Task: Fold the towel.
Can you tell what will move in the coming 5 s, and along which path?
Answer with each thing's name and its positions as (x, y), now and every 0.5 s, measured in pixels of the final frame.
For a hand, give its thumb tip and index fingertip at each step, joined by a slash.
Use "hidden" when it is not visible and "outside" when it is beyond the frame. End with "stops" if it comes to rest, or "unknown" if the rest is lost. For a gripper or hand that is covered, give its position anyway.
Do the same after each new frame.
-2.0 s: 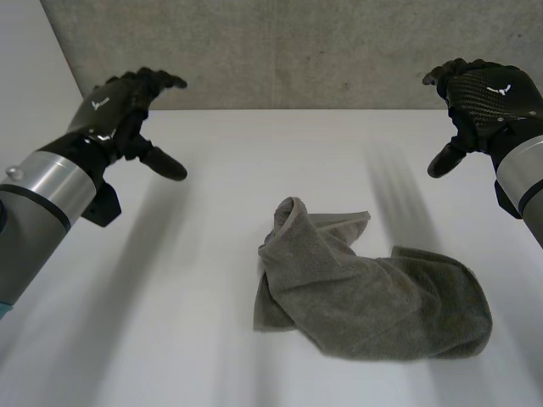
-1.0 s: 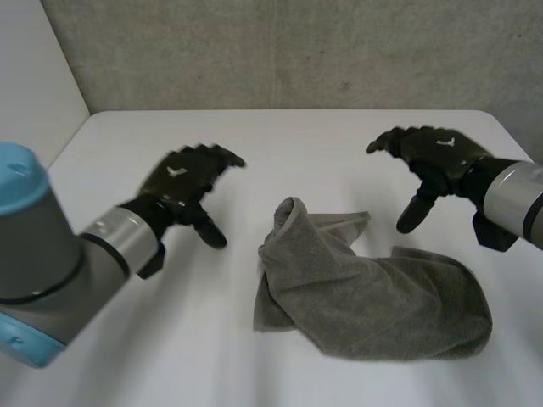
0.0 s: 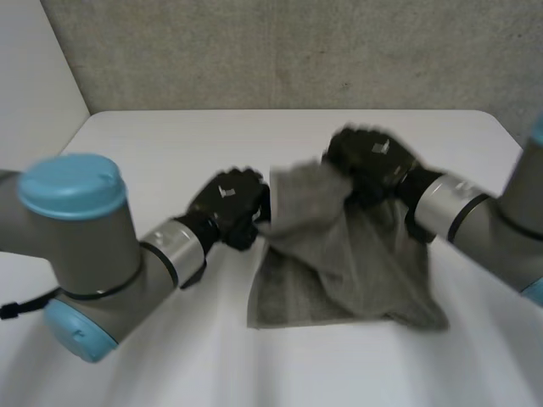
gray towel: (343, 256) (330, 258) (317, 260) (309, 262) (320, 263) (333, 263) (353, 257) (340, 233) (306, 198) (272, 163) (251, 173)
left robot hand: (259, 228)/(266, 215) (245, 246)/(259, 217) (231, 263)/(251, 218) (224, 275)/(250, 218) (242, 264)/(280, 215) (257, 255)/(305, 214) (260, 259)/(306, 220) (239, 238)/(277, 203) (204, 199)/(229, 171) (169, 160)/(181, 140) (157, 189)/(164, 170)
right robot hand: (348, 200)/(327, 166) (342, 243)/(312, 199) (336, 286)/(296, 231) (342, 315)/(298, 256) (395, 290)/(366, 254) (445, 267)/(428, 249) (482, 253)/(466, 234) (479, 223)/(464, 203) (449, 182)/(435, 164) (419, 142)/(407, 124) (418, 160)/(406, 145)

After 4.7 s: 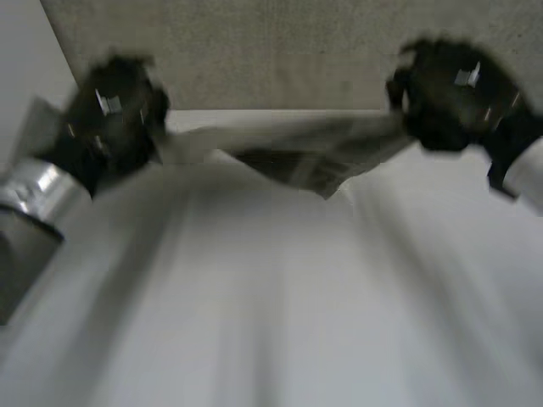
gray towel: (259, 148) (246, 190) (244, 214) (260, 213) (272, 207) (266, 179) (270, 160) (265, 141) (270, 170) (278, 211) (285, 243)
left robot hand: (155, 144)/(161, 127) (159, 218)/(166, 199) (156, 262)/(164, 241) (142, 260)/(152, 238) (122, 241)/(133, 219) (74, 155)/(83, 138) (100, 104)/(106, 90) (96, 87)/(103, 73) (108, 122)/(116, 108) (127, 168)/(135, 155) (143, 203)/(151, 191)
right robot hand: (407, 125)/(395, 109) (425, 184)/(414, 169) (443, 216)/(433, 203) (462, 208)/(453, 195) (481, 190)/(472, 176) (504, 133)/(491, 116) (485, 89)/(474, 72) (481, 87)/(472, 72) (468, 125)/(459, 111) (451, 172)/(442, 156) (437, 207)/(429, 191)

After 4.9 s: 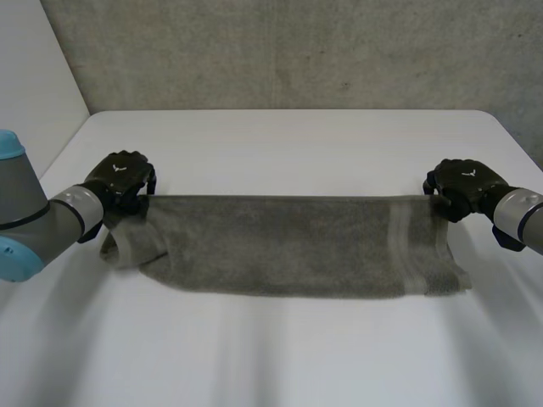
gray towel: (285, 244) (285, 237) (286, 230) (286, 232) (285, 234) (284, 235) (284, 235) (285, 235) (287, 238) (289, 240) (292, 241)
left robot hand: (142, 205)/(150, 192) (146, 196)/(154, 183) (150, 187)/(157, 173) (140, 184)/(149, 164) (126, 162)/(141, 104) (111, 202)/(129, 139) (100, 254)/(117, 215) (106, 264)/(121, 233) (104, 266)/(117, 238) (101, 270)/(114, 242) (95, 288)/(111, 242)
right robot hand: (437, 209)/(428, 192) (439, 203)/(431, 187) (442, 197)/(434, 181) (437, 202)/(426, 179) (445, 204)/(424, 149) (441, 249)/(408, 180) (437, 294)/(398, 232) (443, 294)/(410, 243) (457, 291)/(428, 246) (467, 291)/(441, 250) (469, 265)/(457, 248)

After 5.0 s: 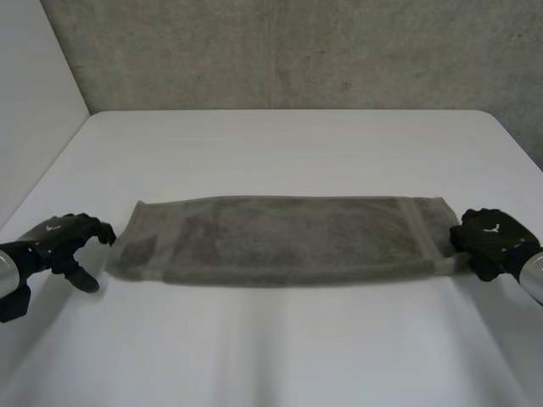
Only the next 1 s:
gray towel: (292, 241) (361, 242) (321, 250)
left robot hand: (95, 288)/(111, 242) (110, 248)/(140, 181) (128, 210)/(149, 135)
right robot hand: (469, 265)/(457, 248) outside (235, 226)/(221, 212)

